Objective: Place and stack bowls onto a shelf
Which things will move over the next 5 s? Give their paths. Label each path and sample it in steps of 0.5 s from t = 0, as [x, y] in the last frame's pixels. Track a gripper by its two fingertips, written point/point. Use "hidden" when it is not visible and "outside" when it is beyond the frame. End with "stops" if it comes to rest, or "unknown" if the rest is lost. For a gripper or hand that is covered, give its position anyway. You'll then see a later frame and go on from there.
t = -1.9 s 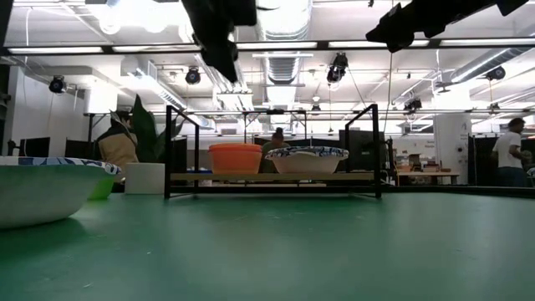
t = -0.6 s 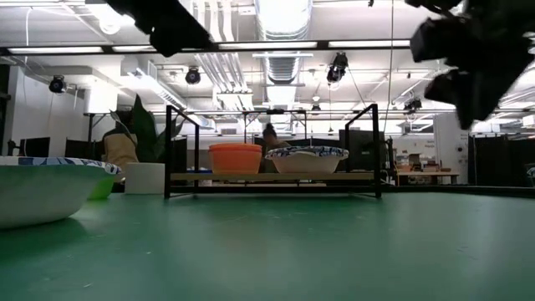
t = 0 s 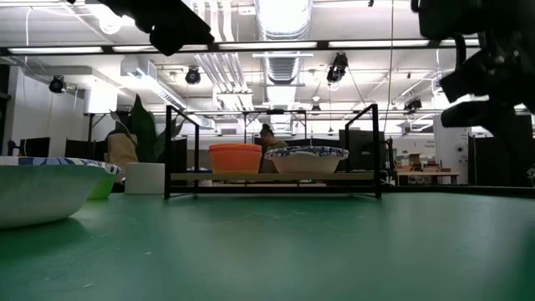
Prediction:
blue-patterned paper bowl: [533, 184] [533, 183] [423, 85] [362, 66] [334, 100] [307, 134] [304, 146] [306, 152] stops
robot's left gripper: [209, 36]/[206, 28] [211, 41]/[207, 33] [218, 40]/[217, 38] [214, 39]/[214, 39] [198, 31]/[197, 30] [199, 36]/[198, 34] [200, 35]/[199, 34] [204, 45]/[203, 44] [213, 49]/[212, 48] [125, 135]/[130, 134] [88, 156]/[95, 158]
robot's right gripper: outside outside [450, 117]/[450, 117] [314, 59]/[314, 59] [312, 119]/[312, 119] [309, 128]/[311, 128] [314, 111]/[319, 113] [298, 63]/[300, 68] [322, 46]/[320, 53] [341, 60]/[337, 67] [341, 63]/[337, 69]

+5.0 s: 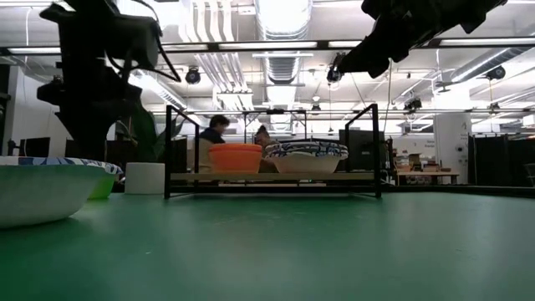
lime green plastic bowl: [85, 181] [85, 181] [85, 181] [88, 181] [103, 168] [133, 116] [245, 54] [240, 117] [236, 125] [232, 134] [235, 152]
robot's left gripper: [88, 156]/[95, 158] [90, 169]/[96, 172] [94, 180]/[100, 183] [99, 190]/[100, 190] [111, 173]/[111, 173] [140, 103]/[140, 103] [244, 41]/[244, 41] [241, 114]/[241, 114] [235, 128]/[235, 128] stops
robot's right gripper: [341, 63]/[337, 69] [342, 64]/[338, 70] [344, 70]/[340, 76] [353, 92]/[348, 97] [363, 72]/[357, 77] [373, 41]/[366, 48] [387, 27]/[379, 34] [389, 30]/[380, 36] stops

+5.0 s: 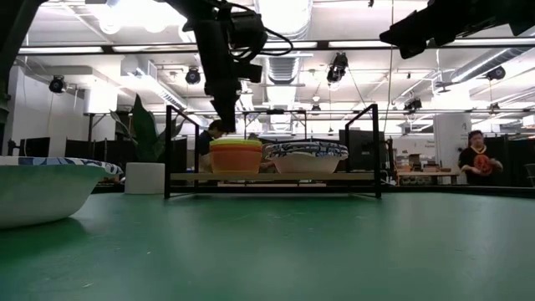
blue-patterned paper bowl: [21, 191] [21, 191] [21, 191] [21, 191] [24, 190] [107, 154] [330, 80] [317, 101] [302, 136] [299, 143] [299, 143]
robot's left gripper: [232, 129]/[232, 130] [224, 110]/[223, 106] [163, 110]/[152, 100] [87, 168]/[65, 162] [78, 176]/[71, 174] [140, 126]/[140, 126] [297, 54]/[297, 54] [279, 81]/[279, 81] [271, 87]/[275, 85] [263, 96]/[269, 94] [256, 102]/[256, 102]

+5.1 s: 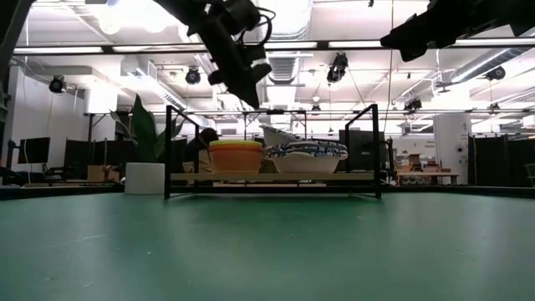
blue-patterned paper bowl: [299, 143] [304, 145] [308, 146] [308, 146] [308, 146] [308, 146] [308, 146] [309, 148] stops
robot's left gripper: [256, 106]/[256, 106] [262, 131]/[262, 131] [269, 113]/[269, 113] [285, 68]/[285, 68] [243, 20]/[243, 20] [213, 10]/[213, 10] [197, 9]/[197, 9] [192, 8]/[192, 8] stops
robot's right gripper: [390, 35]/[381, 42] [389, 35]/[381, 42] [390, 35]/[381, 42] [378, 43]/[371, 49] [339, 73]/[339, 78] [287, 74]/[288, 74] [255, 103]/[255, 103] [264, 134]/[264, 134] [265, 119]/[265, 119] [266, 132]/[266, 132] [269, 137]/[269, 137]

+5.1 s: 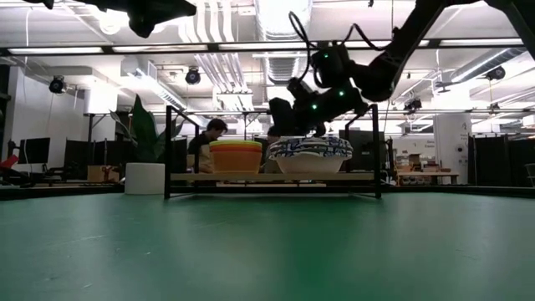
robot's left gripper: [192, 9]/[192, 9] [193, 8]/[193, 8] [192, 15]/[192, 15] [207, 44]/[207, 44] [238, 114]/[238, 114] [237, 138]/[237, 138] [230, 134]/[230, 134] [230, 136]/[230, 136] [208, 70]/[208, 70] [147, 15]/[147, 15] [116, 3]/[116, 3]
robot's right gripper: [270, 134]/[270, 134] [275, 131]/[275, 131] [288, 92]/[288, 92] [339, 88]/[339, 88] [350, 97]/[350, 97] [352, 100]/[352, 100] [352, 100]/[352, 100] [354, 102]/[354, 102] [369, 93]/[369, 93] [404, 90]/[404, 90] [427, 74]/[427, 74]

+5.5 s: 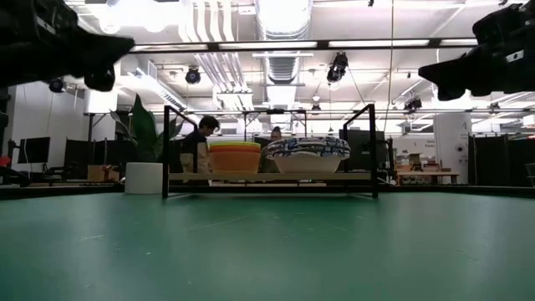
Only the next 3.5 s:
robot's left gripper: [130, 41]/[130, 41] [139, 59]/[139, 59] stops
robot's right gripper: [419, 89]/[419, 89] [416, 99]/[416, 99] stops

